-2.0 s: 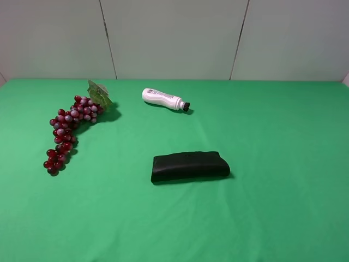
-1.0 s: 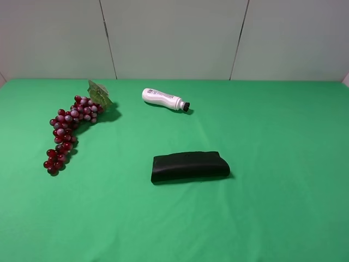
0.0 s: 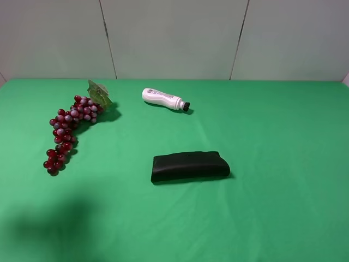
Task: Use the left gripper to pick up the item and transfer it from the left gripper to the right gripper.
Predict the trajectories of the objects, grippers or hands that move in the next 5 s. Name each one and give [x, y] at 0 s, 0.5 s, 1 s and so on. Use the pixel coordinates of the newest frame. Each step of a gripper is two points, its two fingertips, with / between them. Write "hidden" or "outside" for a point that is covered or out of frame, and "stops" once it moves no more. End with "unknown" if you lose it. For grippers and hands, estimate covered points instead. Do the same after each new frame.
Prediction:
bunch of red grapes: [74, 121] [74, 121] [74, 121] [73, 121] [73, 121] [71, 119] [61, 117] [33, 104] [49, 55] [71, 57] [105, 70]
left gripper: outside [0, 151]/[40, 153] [31, 162]/[75, 163] [40, 163]/[76, 165] [47, 161]/[61, 163] [39, 155]/[51, 157] [20, 133]/[33, 135] [3, 79]/[14, 82] [15, 26]/[24, 28] [46, 19]/[53, 21] [81, 27]/[89, 29]

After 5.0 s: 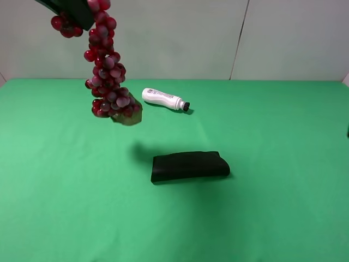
bunch of red grapes: [105, 70] [130, 59] [142, 59] [161, 63] [166, 63] [171, 62] [173, 59] [175, 56] [179, 61] [172, 64] [170, 66]
left gripper: [81, 27]/[89, 29] [111, 24]/[118, 27] [132, 15]/[138, 17] [147, 27]/[153, 29] [159, 31]/[165, 34] [169, 34]/[175, 37] [172, 28]/[178, 31] [175, 22]/[181, 25] [184, 21]/[191, 24] [183, 23]/[191, 27] [168, 19]/[204, 26]
right gripper: [347, 133]/[348, 117] [299, 92]/[340, 80] [268, 95]/[307, 77] [243, 97]/[276, 74] [212, 103]/[241, 74] [184, 107]/[211, 74] [172, 103]/[197, 72] [160, 100]/[184, 70] [151, 102]/[176, 70] [159, 89]/[169, 79] [160, 89]/[169, 79]

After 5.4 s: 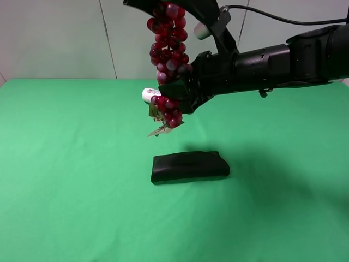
bunch of red grapes: [169, 67] [171, 83] [170, 85] [169, 87] [169, 87] [169, 87] [169, 87] [171, 84] [182, 73] [216, 54] [245, 79]
left gripper: [157, 16]/[213, 25] [129, 1]/[181, 3] [88, 29]/[121, 34] [47, 57]/[62, 65] [9, 114]/[20, 119] outside outside outside outside outside outside
right gripper: [160, 90]/[170, 79] [160, 90]/[170, 80] [160, 90]/[170, 80] [160, 90]/[170, 80] [160, 90]/[170, 80] [160, 90]/[170, 80] [160, 90]/[170, 80] [161, 86]/[172, 77] [172, 74]/[182, 65] [206, 53]/[216, 46] [236, 77]/[246, 70]

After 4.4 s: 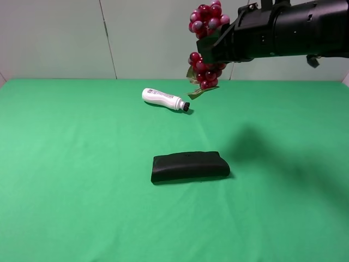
bunch of red grapes: [208, 46] [238, 72] [258, 98] [273, 125] [281, 151] [281, 154] [270, 154] stops
right gripper: [197, 46]/[208, 39] [228, 70]/[239, 63] [248, 93]/[258, 88] [261, 119]/[273, 115] [263, 147]/[285, 144] [264, 147]/[305, 141] [272, 128]/[311, 118] [309, 115]/[343, 107] outside outside outside

